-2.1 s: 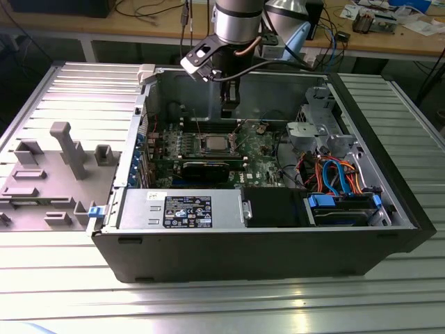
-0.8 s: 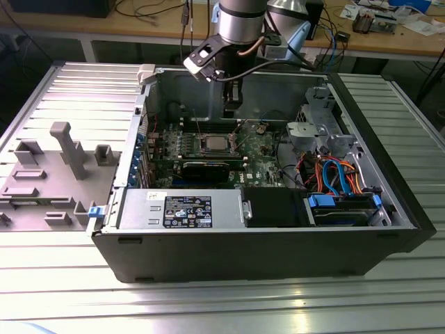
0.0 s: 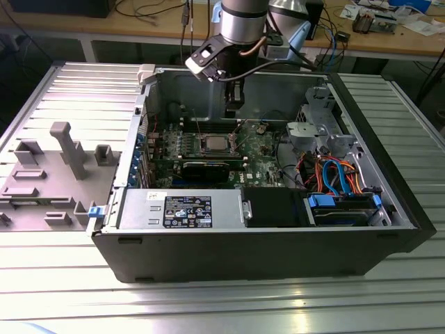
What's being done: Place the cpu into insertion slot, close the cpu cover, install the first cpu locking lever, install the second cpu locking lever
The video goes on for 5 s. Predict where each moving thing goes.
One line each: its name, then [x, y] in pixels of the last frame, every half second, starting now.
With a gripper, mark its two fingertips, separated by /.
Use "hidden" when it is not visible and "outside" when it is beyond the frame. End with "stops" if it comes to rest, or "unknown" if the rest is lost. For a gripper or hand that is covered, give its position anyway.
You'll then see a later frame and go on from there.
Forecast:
gripper: [229, 117]/[229, 116] [230, 117]/[230, 116] [231, 117]/[231, 116] [233, 117]/[233, 116] [234, 117]/[234, 116] [236, 117]/[235, 117] [237, 117]/[237, 117] [238, 117]/[238, 117] stops

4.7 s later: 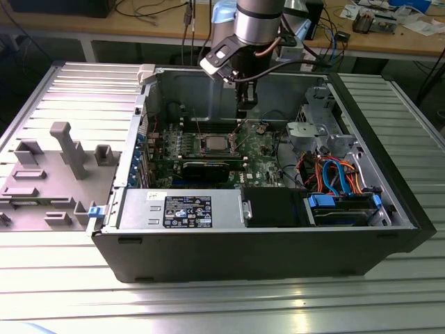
gripper: [240, 117]/[240, 117] [241, 117]/[241, 117] [242, 117]/[242, 117] [243, 117]/[243, 117] [244, 117]/[244, 117] [245, 117]/[245, 117] [246, 117]/[246, 117] [247, 119]/[247, 119] [254, 120]/[254, 120] [258, 122]/[258, 122] [258, 126]/[258, 126]

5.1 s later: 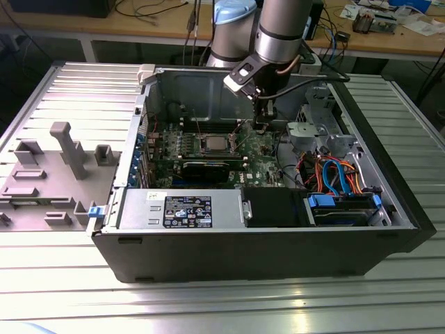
gripper: [258, 128]/[258, 127] [256, 129]/[256, 129] [254, 129]/[254, 129] [251, 129]/[251, 129] [251, 129]/[251, 129] [251, 129]/[250, 129] stops

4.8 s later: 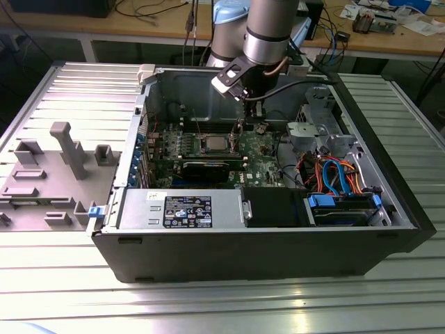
metal CPU socket cover: [236, 133] [235, 133] [234, 133] [229, 134] [223, 136] [217, 142] stops
gripper: [248, 129]/[248, 129] [247, 129]/[247, 129] [245, 129]/[245, 129] [243, 129]/[242, 129] [242, 129]/[242, 129] [242, 129]/[242, 129] [241, 129]/[241, 129] [234, 131]/[234, 131] [226, 134]/[226, 134] [217, 137]/[217, 137] [210, 138]/[210, 138]

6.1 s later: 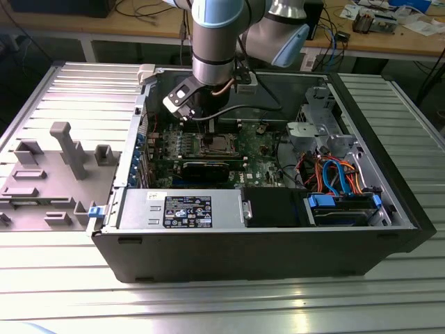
gripper: [207, 142]/[207, 142] [207, 143]/[207, 143] [207, 140]/[207, 140] [210, 141]/[210, 140] [215, 141]/[215, 141] [216, 141]/[216, 141] [216, 141]/[216, 141] [216, 140]/[216, 140] [216, 139]/[216, 138] [217, 135]/[217, 135] [217, 132]/[217, 131]

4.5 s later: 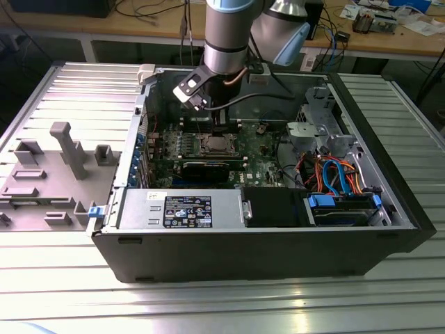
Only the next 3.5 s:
gripper: [217, 135]/[217, 135] [217, 132]/[217, 131] [217, 128]/[217, 128] stops

